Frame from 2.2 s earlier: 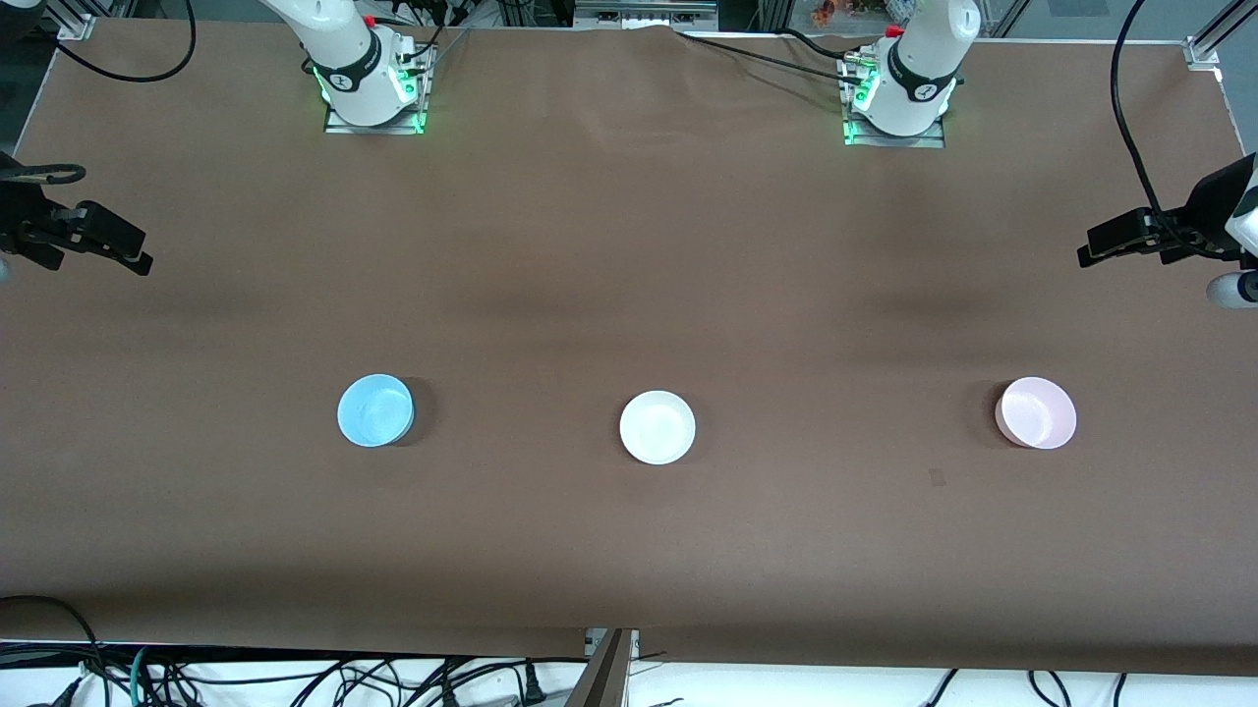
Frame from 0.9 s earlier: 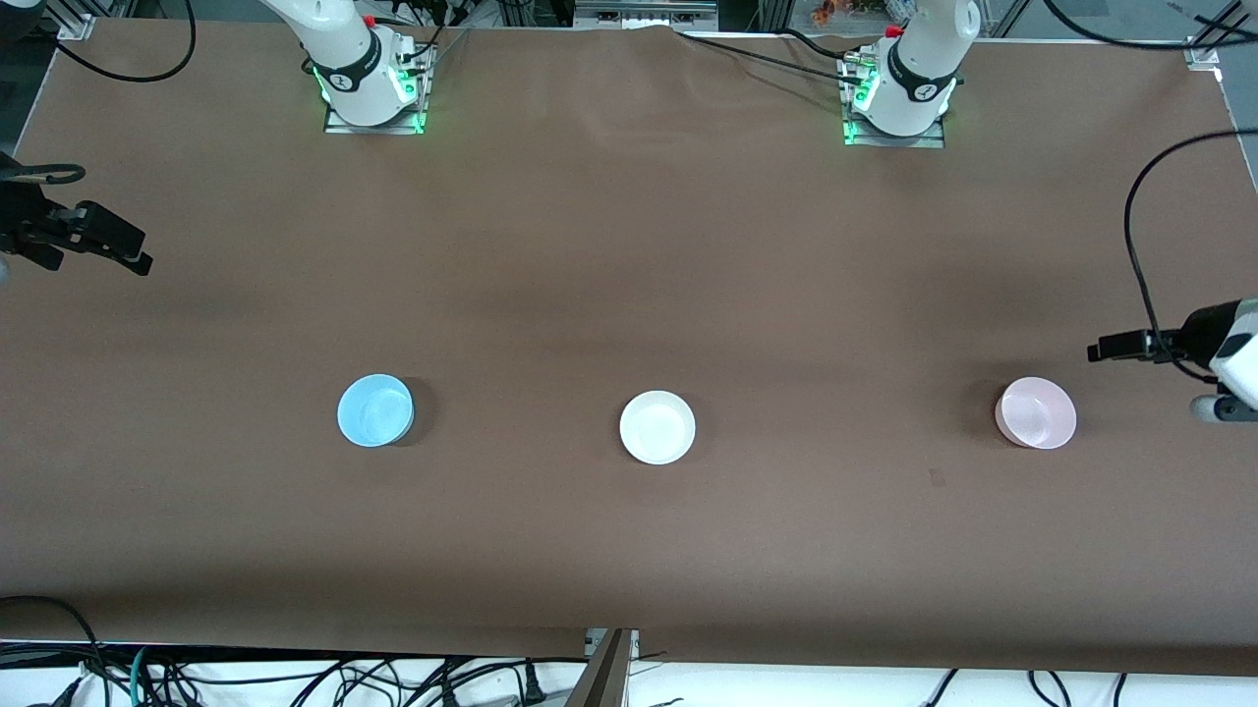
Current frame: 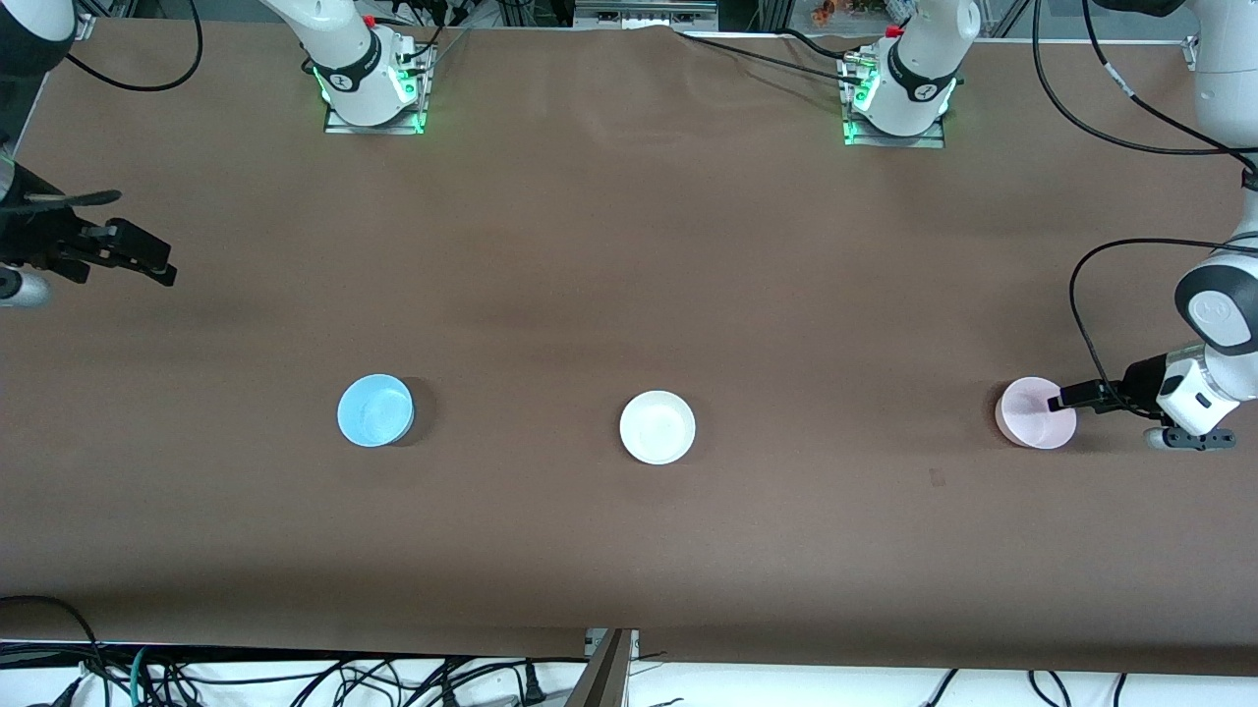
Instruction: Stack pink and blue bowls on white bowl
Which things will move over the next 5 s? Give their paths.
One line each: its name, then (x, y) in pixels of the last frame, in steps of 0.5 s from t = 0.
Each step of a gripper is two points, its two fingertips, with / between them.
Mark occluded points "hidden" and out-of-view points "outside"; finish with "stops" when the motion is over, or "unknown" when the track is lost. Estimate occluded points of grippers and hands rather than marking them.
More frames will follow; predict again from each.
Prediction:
pink bowl: (1036, 412) (1035, 413) (1031, 417) (1006, 424) (901, 419) (763, 405) (680, 399) (668, 411) (658, 420) stops
blue bowl: (375, 410) (375, 410) (375, 410) (375, 410) (375, 410) (375, 410) (376, 411) (381, 414) (397, 415) (465, 409) (537, 400)
robot's left gripper: (1053, 407)/(1096, 408) (1045, 415)/(1082, 415) (1054, 418)/(1060, 418) (1044, 419)/(1046, 419) (928, 424)/(930, 425) (783, 412)/(785, 412) (707, 403)/(708, 403) (695, 416)/(697, 417) (691, 421)/(692, 421) stops
robot's right gripper: (88, 275)/(168, 278) (106, 280)/(185, 280) (159, 289)/(233, 287) (195, 331)/(264, 327) (290, 420)/(346, 412) (330, 440)/(376, 435) (342, 432)/(376, 428) (346, 423)/(358, 422) (352, 422)/(354, 421) (431, 412)/(433, 412) (502, 404)/(504, 404)

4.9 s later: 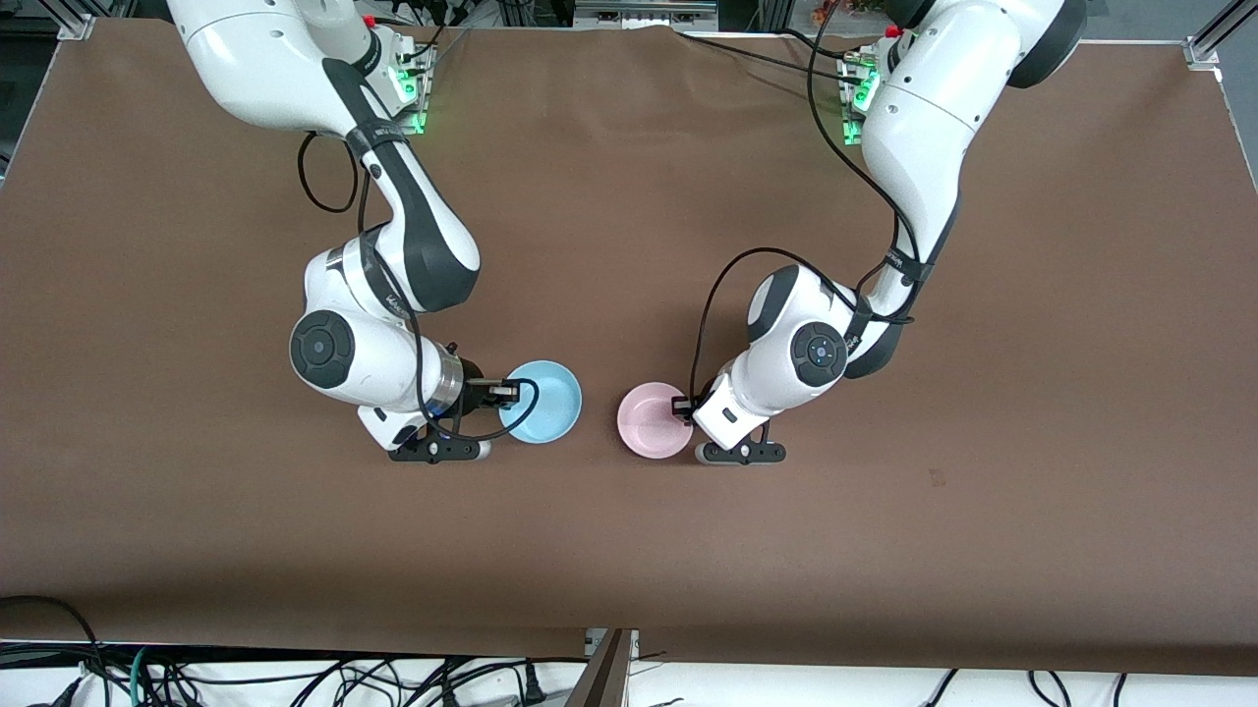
blue bowl: (541, 401) (543, 395) (604, 395) (653, 401) (658, 408) (656, 415) stops
robot's left gripper: (685, 419)/(688, 419) (685, 430)/(722, 429) (819, 434)/(871, 421) (999, 372)/(1062, 357) (1060, 285)/(1135, 270) (1040, 274)/(1116, 267) (1042, 275)/(1117, 269) (1058, 280)/(1132, 271) stops
robot's right gripper: (503, 404)/(505, 404) (491, 397)/(492, 397) (569, 391)/(570, 392) (625, 392)/(627, 393) (626, 402)/(627, 402) (621, 408)/(623, 409) (618, 409)/(622, 410) (598, 409)/(631, 417) (473, 409)/(533, 425) (245, 282)/(319, 288) (128, 176)/(204, 174)

